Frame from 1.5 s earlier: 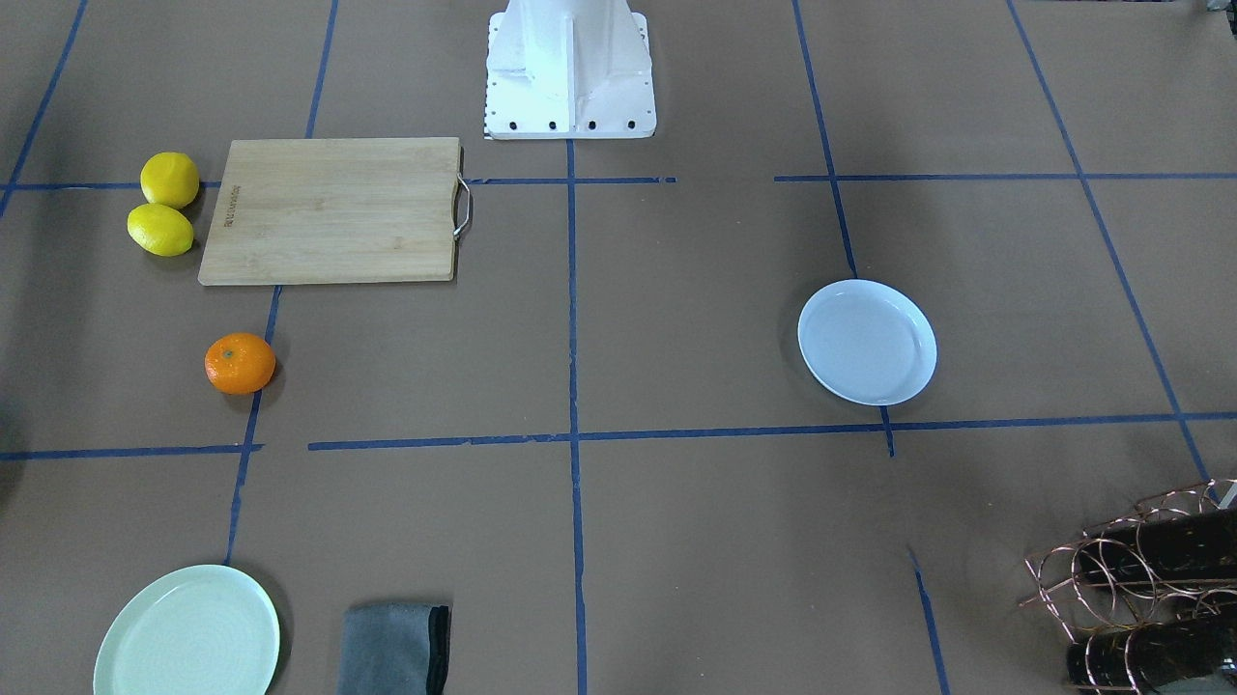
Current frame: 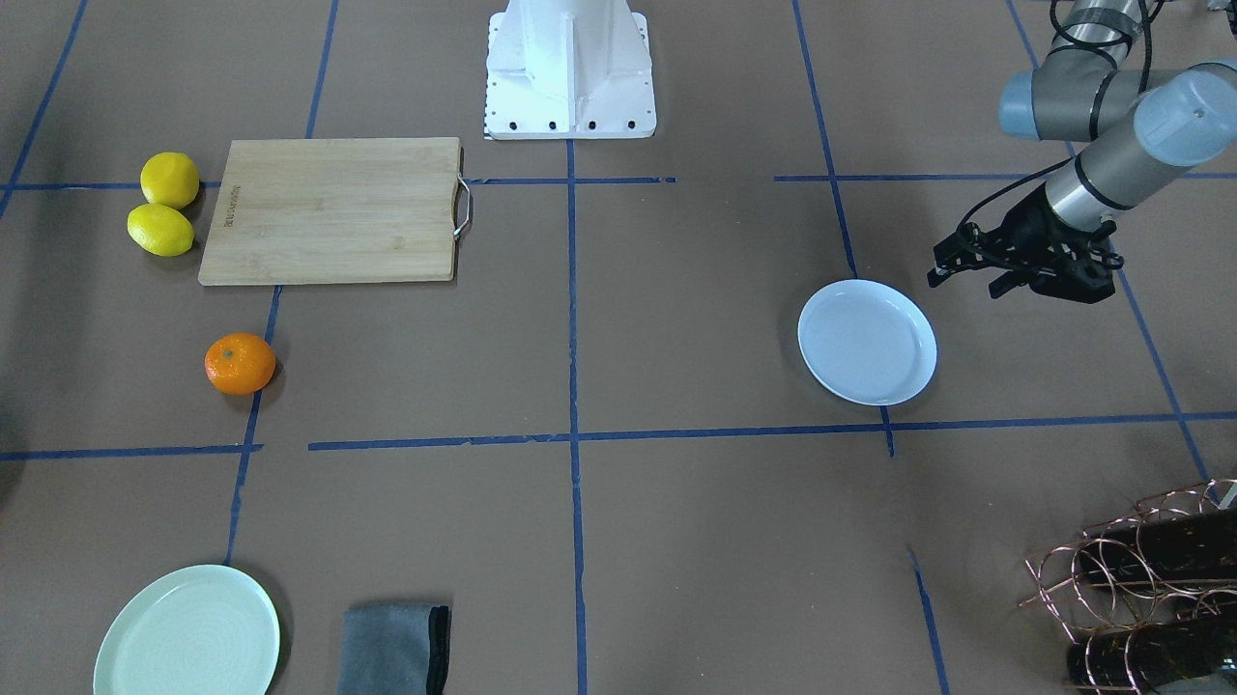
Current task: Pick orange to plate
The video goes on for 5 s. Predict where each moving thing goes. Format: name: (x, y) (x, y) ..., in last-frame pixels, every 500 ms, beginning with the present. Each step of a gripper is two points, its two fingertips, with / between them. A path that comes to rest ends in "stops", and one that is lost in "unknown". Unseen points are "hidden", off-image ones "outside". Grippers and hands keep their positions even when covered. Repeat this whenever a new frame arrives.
pale blue plate: (866, 342) (866, 342) (866, 342) (832, 341) (768, 339) (703, 336) (651, 343) (604, 353) (557, 363) stops
robot's left gripper: (975, 300)/(918, 290) (952, 326)/(898, 322) (941, 332)/(892, 329) (920, 338)/(903, 337) (877, 337)/(875, 337) (714, 321)/(712, 322) (605, 336)/(603, 336) (608, 346)/(606, 346) (616, 348)/(615, 348) (640, 337)/(614, 341) (654, 321)/(610, 323)
robot's right gripper: outside outside outside outside outside outside outside outside outside outside (91, 293)/(14, 313)

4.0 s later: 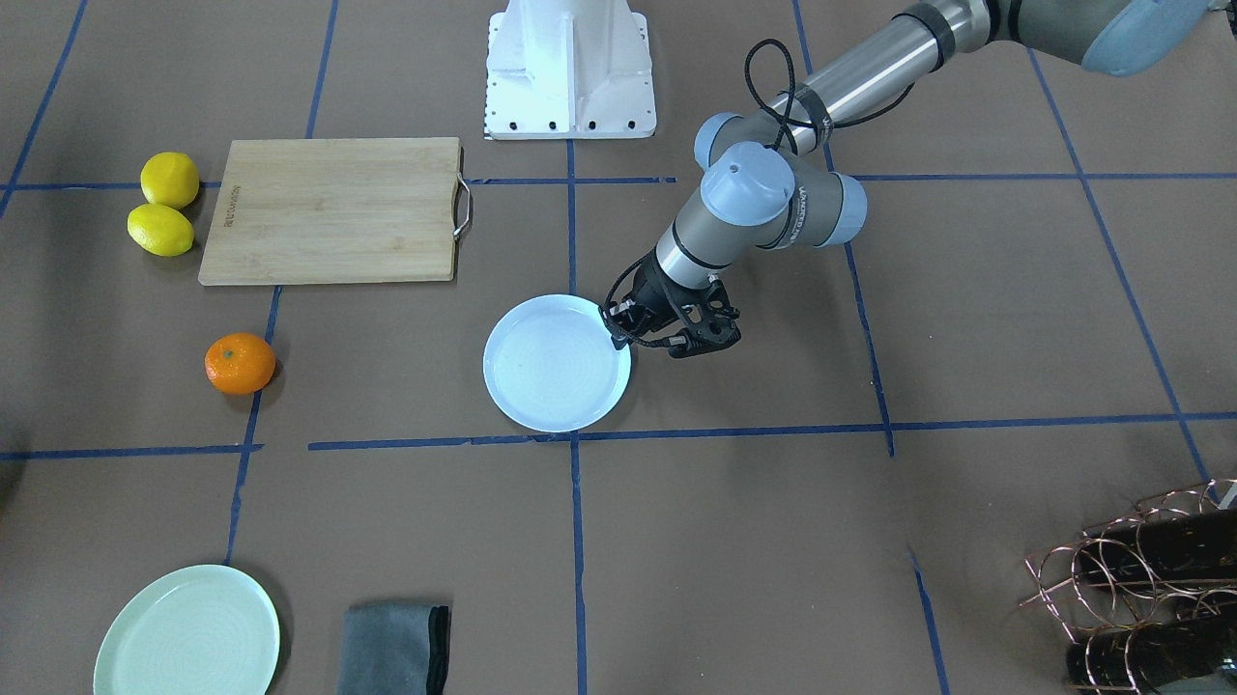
orange: (240, 363) (240, 363) (240, 363) (240, 363) (240, 363) (240, 363) (240, 363) (241, 363) (257, 359) (331, 357) (473, 356)
robot's left gripper: (616, 348)/(615, 348) (640, 337)/(614, 341) (654, 321)/(610, 324) (666, 327)/(612, 329) (667, 327)/(613, 329) (668, 327)/(615, 329) (669, 326)/(615, 328) (668, 325)/(614, 327) (668, 325)/(614, 326) (664, 314)/(610, 313) (675, 300)/(621, 296)
robot's right gripper: outside outside (89, 293)/(12, 312) (198, 320)/(124, 331) (248, 341)/(174, 349) (266, 358)/(194, 366) (271, 365)/(199, 372) (276, 368)/(205, 375) (282, 366)/(221, 373) (453, 353)/(395, 358) (562, 369)/(505, 370)

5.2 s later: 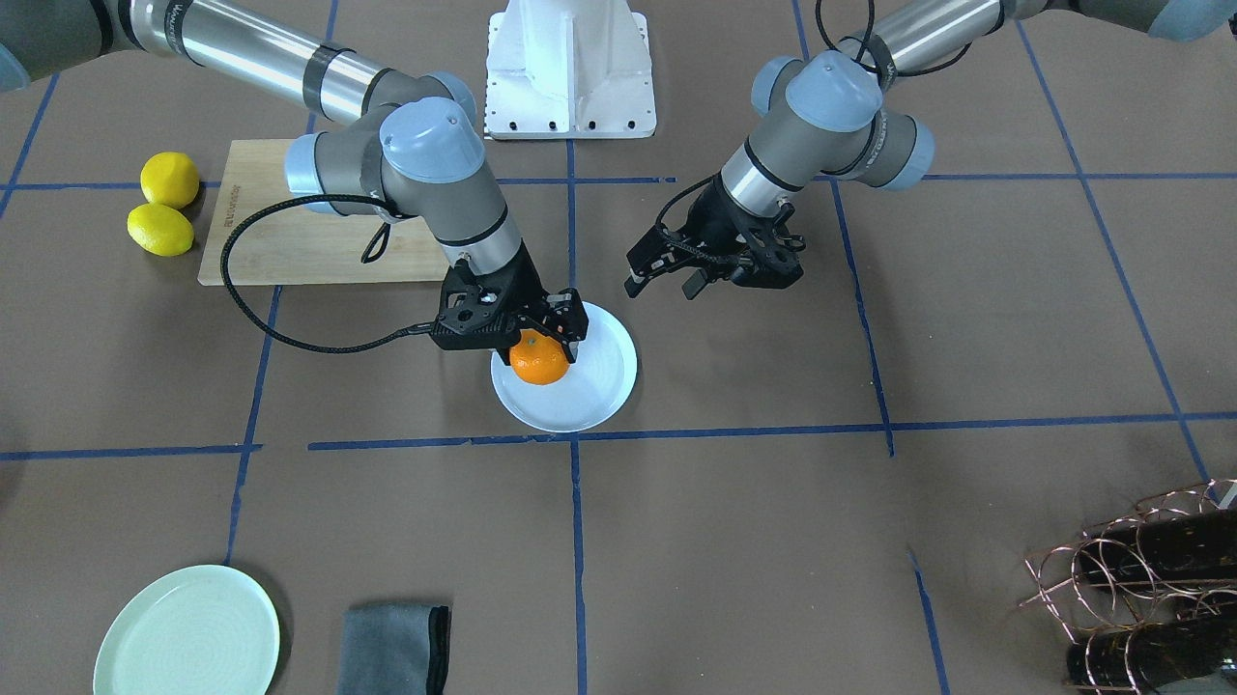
robot's left gripper: (680, 298)/(626, 295) (685, 297)/(632, 294) (688, 297)/(636, 294) (688, 297)/(636, 294) (690, 297)/(638, 294) (704, 293)/(652, 290) (751, 297)/(697, 288) (916, 287)/(857, 271) (1167, 262)/(1093, 239) outside/(1235, 211) outside
robot's right gripper: (574, 366)/(516, 368) (582, 369)/(525, 370) (584, 374)/(528, 374) (591, 370)/(532, 371) (598, 365)/(532, 367) (560, 342)/(492, 346) (345, 308)/(277, 318) (69, 306)/outside outside outside outside

